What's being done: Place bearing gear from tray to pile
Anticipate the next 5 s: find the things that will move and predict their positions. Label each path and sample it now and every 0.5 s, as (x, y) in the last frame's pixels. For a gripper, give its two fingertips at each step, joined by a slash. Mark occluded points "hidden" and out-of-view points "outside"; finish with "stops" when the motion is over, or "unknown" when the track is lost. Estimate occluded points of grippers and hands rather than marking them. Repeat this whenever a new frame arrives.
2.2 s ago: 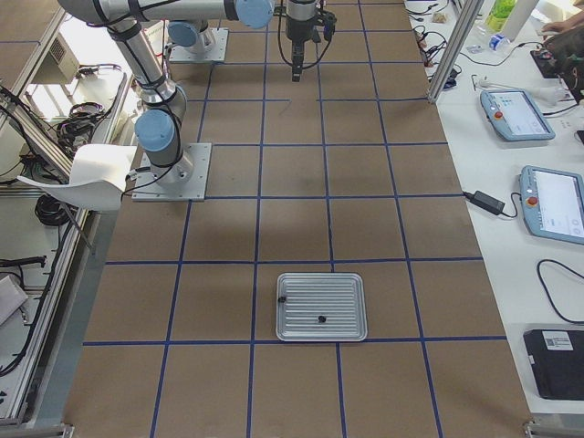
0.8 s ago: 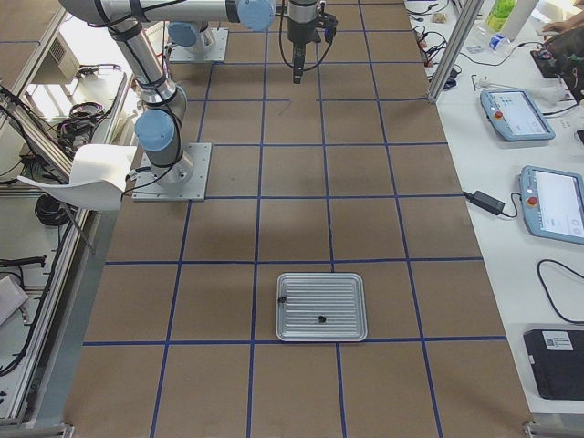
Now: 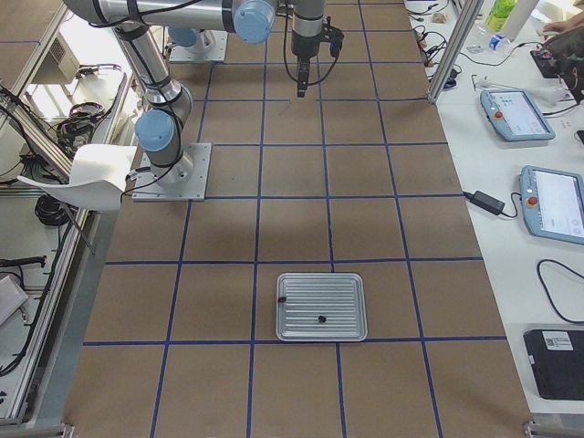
robot's right gripper: (301, 77)/(300, 96) (307, 91)/(302, 111) (311, 120)/(299, 141) (315, 167)/(300, 190) (322, 224)/(309, 249) (325, 268)/(313, 294) (332, 286)/(319, 313) (336, 297)/(324, 324) (336, 301)/(325, 324) (334, 304)/(324, 326) (332, 307)/(324, 325)

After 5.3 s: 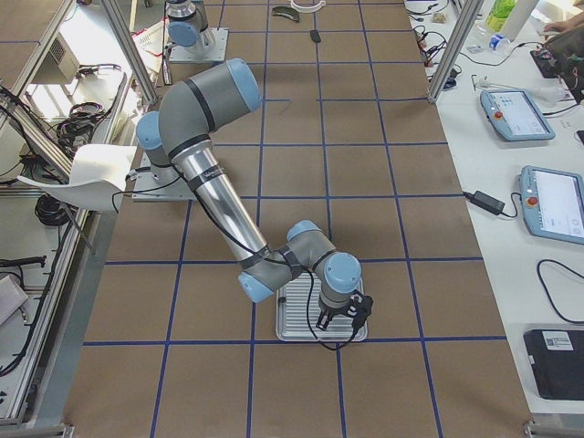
small black bearing gear: hidden hidden hidden (327, 295) (336, 235) (344, 175) (337, 122) (321, 101) (305, 82) (300, 85) (295, 87)
robot's right gripper: (332, 309)/(324, 325) (329, 315)/(325, 322) (326, 314)/(325, 318) (333, 286)/(331, 290) (347, 232)/(346, 235) (346, 170)/(344, 173) (339, 121)/(338, 123) (323, 92)/(322, 94) (308, 84)/(307, 86) (297, 86)/(296, 88) (302, 78)/(299, 86)

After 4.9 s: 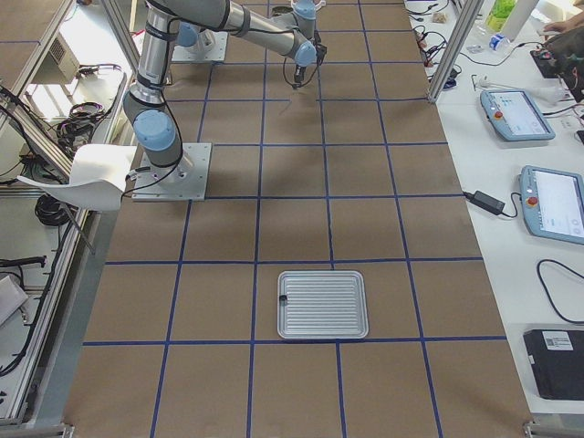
small black bearing gear: (295, 87) (295, 87) (295, 87) (295, 87) (295, 87) (295, 87) (296, 82) (299, 62) (302, 42) (301, 31) (296, 30)
robot's left gripper: outside outside (307, 19)/(309, 32) (297, 61)/(298, 74) (294, 72)/(294, 84) (295, 77)/(295, 88) (297, 82)/(297, 85) (305, 71)/(306, 72) (307, 41)/(307, 42) (297, 23)/(297, 24) (293, 18)/(293, 20)
robot's right gripper: (300, 80)/(298, 86) (321, 75)/(316, 90) (341, 103)/(338, 120) (342, 137)/(338, 157) (334, 179)/(331, 203) (315, 222)/(314, 248) (301, 255)/(300, 284) (302, 278)/(302, 307) (294, 288)/(293, 312) (289, 288)/(288, 306) (287, 291)/(286, 306)

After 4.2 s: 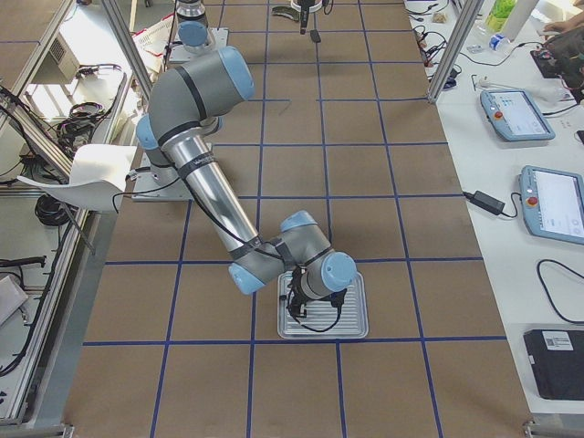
small black bearing gear: (303, 32) (298, 31) (294, 29) (290, 28) (290, 28) (290, 28) (290, 28) (290, 28) hidden hidden hidden
small black bearing gear: (283, 297) (283, 297) (283, 297) (287, 292) (304, 270) (321, 248) (337, 205) (348, 146) (337, 109) (325, 82) (314, 85)
robot's left gripper: (303, 31)/(303, 32) (294, 18)/(294, 20) (292, 19)/(292, 20) (291, 15)/(292, 24) (298, 11)/(302, 23) outside/(312, 6) outside stops
robot's right gripper: (290, 288)/(289, 308) (289, 289)/(288, 306) (286, 291)/(285, 306) (282, 296)/(282, 301) (281, 294)/(281, 298) (310, 264)/(310, 268) (343, 197)/(344, 201) (349, 142)/(349, 146) (341, 99)/(341, 101) (322, 78)/(322, 80) (303, 79)/(303, 82)

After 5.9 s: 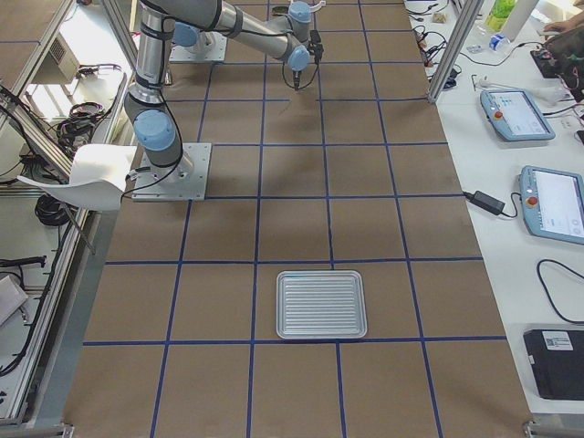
robot's left gripper: outside outside (305, 18)/(305, 30) (298, 55)/(300, 68) (299, 74)/(301, 88) (299, 80)/(300, 92) (298, 83)/(298, 92) (295, 84)/(296, 92) (297, 84)/(298, 88) (304, 64)/(305, 68) (305, 32)/(305, 37)
robot's right gripper: (296, 82)/(296, 84) (306, 74)/(306, 88) (322, 91)/(323, 106) (328, 100)/(328, 118) (314, 81)/(313, 100) (312, 73)/(310, 91) stops

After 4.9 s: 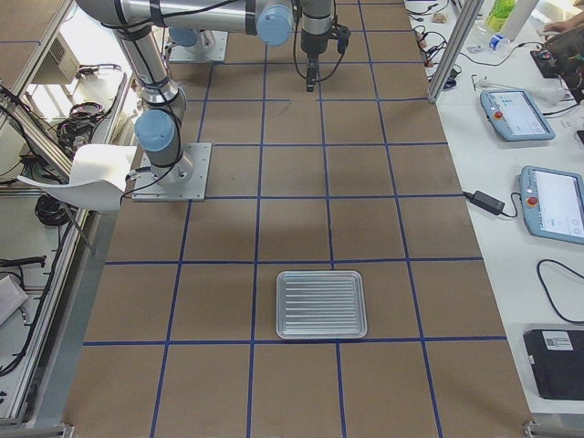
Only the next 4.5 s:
robot's left gripper: (305, 36)/(306, 41) (298, 15)/(298, 19) (285, 9)/(285, 12) (285, 16)/(285, 20) (286, 19)/(287, 22) (289, 11)/(290, 21) outside/(299, 11) outside outside outside

